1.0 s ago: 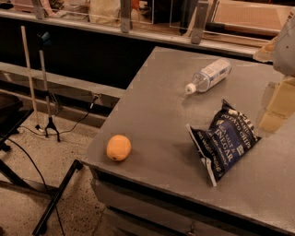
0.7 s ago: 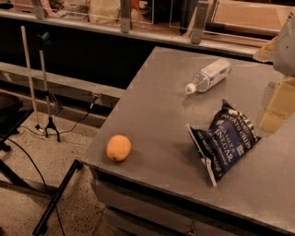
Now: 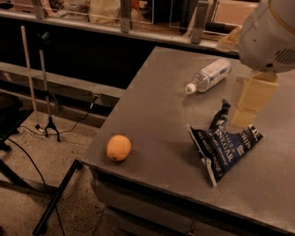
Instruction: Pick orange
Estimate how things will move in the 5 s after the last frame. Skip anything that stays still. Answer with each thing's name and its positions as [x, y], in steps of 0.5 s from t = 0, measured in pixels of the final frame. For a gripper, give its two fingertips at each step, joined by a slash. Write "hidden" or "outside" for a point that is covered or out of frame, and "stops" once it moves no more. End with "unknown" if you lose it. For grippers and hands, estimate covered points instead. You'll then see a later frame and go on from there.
robot gripper: [234, 131]/[217, 47] [197, 136]/[168, 50] [176, 146]/[140, 65] [160, 154]/[120, 82] [154, 161]/[114, 95] [152, 166]/[111, 105] [151, 168]/[110, 109] [151, 169]/[109, 111] [151, 172]/[106, 116] [151, 174]/[104, 120] [151, 174]/[102, 122]

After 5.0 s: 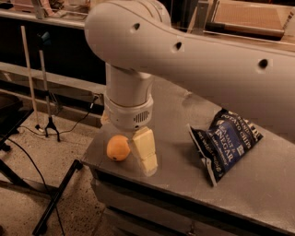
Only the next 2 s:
orange: [119, 148] [119, 148] [119, 148] [118, 147] [114, 144]
robot gripper: [151, 174]/[102, 122] [143, 174]/[95, 126] [141, 174]/[92, 127] [132, 169]/[96, 134] [119, 160]/[101, 143]

